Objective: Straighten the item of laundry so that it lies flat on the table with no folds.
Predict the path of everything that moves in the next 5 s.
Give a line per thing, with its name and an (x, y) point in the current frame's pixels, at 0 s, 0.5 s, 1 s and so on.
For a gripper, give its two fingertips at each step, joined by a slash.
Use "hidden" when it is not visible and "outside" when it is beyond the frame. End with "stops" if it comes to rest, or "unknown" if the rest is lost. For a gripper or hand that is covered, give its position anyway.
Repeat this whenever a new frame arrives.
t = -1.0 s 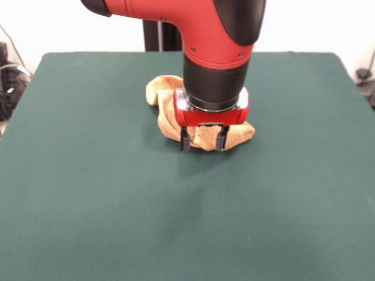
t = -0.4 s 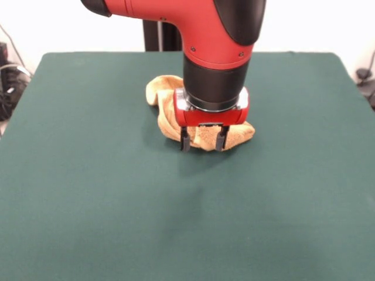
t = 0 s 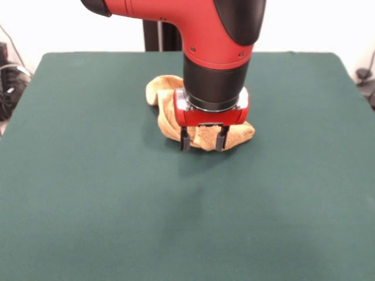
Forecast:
gripper: (224, 143)/(198, 144) (224, 143)/(198, 144) (224, 143)/(198, 144) (224, 143)/(198, 144) (224, 143)/(198, 144) (224, 143)/(198, 144) (224, 143)/(198, 144) (225, 142)/(199, 143) (225, 141)/(199, 142) (225, 136)/(198, 137) (225, 132)/(197, 133)

